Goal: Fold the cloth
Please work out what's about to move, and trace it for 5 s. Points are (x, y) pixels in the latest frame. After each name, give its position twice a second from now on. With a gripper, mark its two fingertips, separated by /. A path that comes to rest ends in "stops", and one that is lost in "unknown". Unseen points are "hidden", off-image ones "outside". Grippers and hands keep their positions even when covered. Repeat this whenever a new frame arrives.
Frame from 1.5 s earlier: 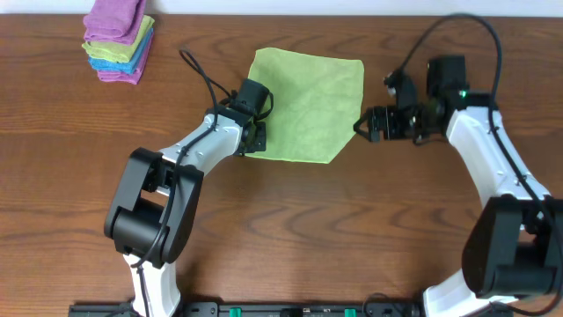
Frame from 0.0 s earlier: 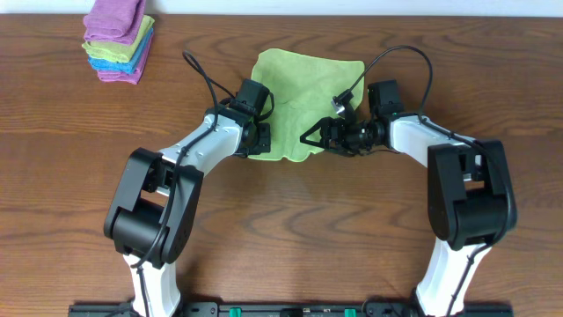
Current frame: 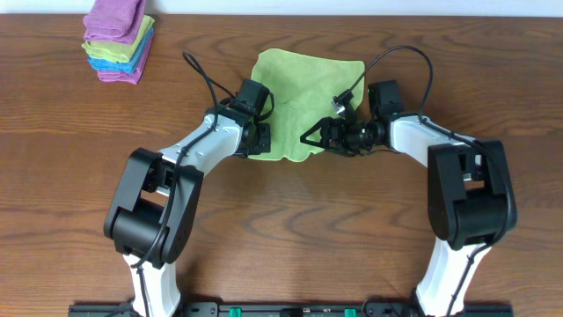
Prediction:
robot's left gripper: (255, 146)/(256, 146) (255, 146)/(256, 146) (255, 146)/(256, 146) (254, 146)/(255, 146) (224, 118)/(224, 118) (186, 101)/(187, 100) (187, 101)/(188, 101) (187, 101)/(189, 101) (187, 101)/(189, 101) (200, 117)/(201, 117) (240, 136)/(241, 136)
robot's right gripper: (302, 139)/(320, 146) (307, 103)/(322, 110) (312, 91)/(327, 96) (315, 109)/(344, 108) (319, 110)/(348, 107) (280, 138)/(306, 125) (275, 128)/(297, 115) (277, 128)/(289, 121) (284, 124)/(284, 124) (307, 117)/(307, 117) (333, 135)/(350, 132)

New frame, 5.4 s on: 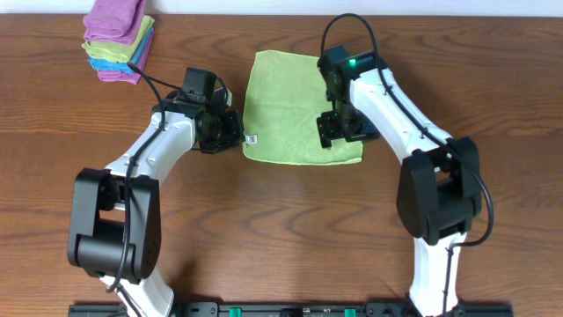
green cloth: (304, 108) (304, 108) (304, 108) (304, 108) (304, 110) (304, 109) (305, 110) (305, 113) (305, 112) (305, 98) (304, 82)
robot's left gripper: (243, 139)/(243, 139) (218, 134)/(229, 126) (231, 143)/(243, 135) (241, 151)/(253, 143) (244, 151)/(254, 144) (243, 148)/(254, 141) (247, 149)/(247, 149) (242, 155)/(243, 154) (251, 151)/(252, 151) (241, 109)/(241, 109) (245, 56)/(246, 56)
robot's right gripper: (330, 147)/(362, 142) (362, 130)/(388, 137) (352, 151)/(369, 163) (354, 147)/(370, 159) (343, 153)/(354, 160) (350, 160)/(364, 169) (354, 164)/(354, 164) (368, 161)/(368, 161) (365, 151)/(365, 151) (359, 86)/(359, 86) (359, 52)/(359, 52)

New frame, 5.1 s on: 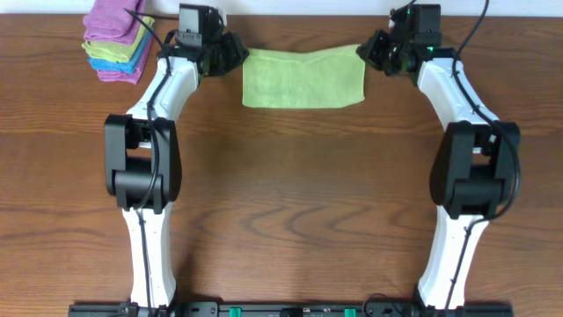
green cloth: (304, 78) (304, 75) (304, 76) (304, 78) (304, 80) (304, 80) (304, 82) (302, 101) (301, 114) (301, 118) (301, 119)
robot's left gripper: (246, 50)/(246, 50) (247, 50)/(248, 50) (246, 78)/(246, 78) (237, 82)/(250, 76) (252, 63)/(252, 63) (254, 62)/(254, 63) (253, 80)/(254, 80) (247, 107)/(248, 107) (247, 120)/(247, 120) (246, 118)/(246, 118) (246, 114)/(246, 114)
robot's right gripper: (358, 47)/(358, 47) (357, 48)/(357, 48) (358, 79)/(358, 79) (356, 69)/(375, 84) (352, 52)/(352, 52) (350, 66)/(350, 66) (350, 77)/(350, 77) (353, 103)/(353, 103) (352, 111)/(352, 111) (353, 113)/(353, 113) (391, 73)/(418, 76)

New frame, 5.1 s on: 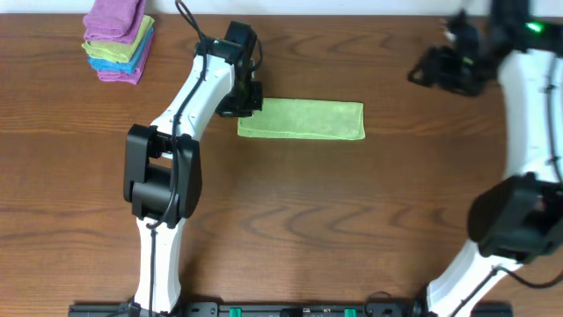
green cloth: (301, 119) (301, 119) (301, 119) (301, 119) (301, 120) (332, 119) (358, 118) (338, 118) stops
robot's left gripper: (248, 114)/(248, 114) (254, 118)/(255, 119) (248, 111)/(249, 111) (245, 120)/(246, 120) (246, 120)/(246, 120) (247, 90)/(247, 90) (209, 56)/(210, 56) (195, 49)/(196, 49) (185, 47)/(186, 47) (184, 45)/(185, 45) (179, 49)/(185, 48)
robot's right gripper: (410, 78)/(437, 86) (363, 110)/(382, 119) (357, 110)/(378, 120) (347, 112)/(366, 124) (339, 123)/(345, 126) (367, 108)/(367, 108) (397, 97)/(397, 97) (336, 112)/(336, 112) (331, 116)/(335, 114) (296, 130)/(307, 125) (329, 90)/(329, 90)

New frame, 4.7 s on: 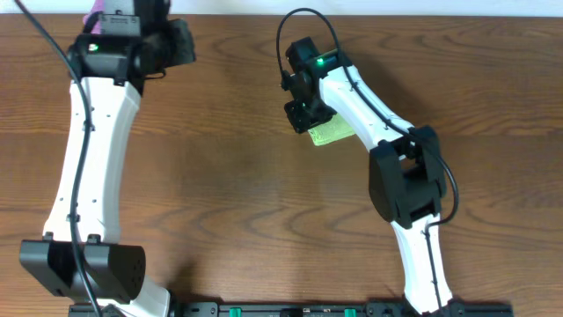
green cloth: (337, 118) (337, 118) (337, 118) (335, 118) (331, 118) (326, 119) (316, 97) hidden hidden hidden hidden
robot's left gripper: (175, 41)/(177, 41) (217, 78)/(230, 75) (273, 107)/(293, 101) (292, 112)/(315, 108) (291, 120)/(315, 116) (299, 124)/(322, 119) (310, 108)/(311, 108) outside outside outside (98, 8)/(99, 8)
robot's right gripper: (296, 128)/(310, 123) (366, 83)/(366, 83) (366, 99)/(366, 99) (368, 103)/(368, 103) (367, 104)/(367, 104) (350, 106)/(350, 106) (358, 115)/(358, 115) (384, 109)/(384, 109) (384, 108)/(384, 108) (381, 103)/(381, 103) (381, 100)/(381, 100)

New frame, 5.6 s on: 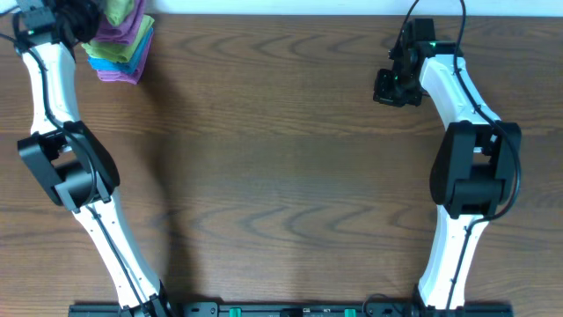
robot's left gripper: (102, 1)/(102, 0) (108, 30)/outside (108, 47)/(122, 14) (125, 38)/(169, 26) (161, 87)/(218, 97) (157, 159)/(211, 168) (156, 179)/(209, 186) (108, 162)/(169, 170) (126, 175)/(177, 179) (120, 189)/(168, 184) (119, 189)/(167, 183)
robot's right gripper: (381, 99)/(381, 99) (381, 100)/(381, 100) (381, 100)/(381, 100) (380, 83)/(420, 87) (424, 96)/(483, 98) (418, 137)/(477, 136) stops

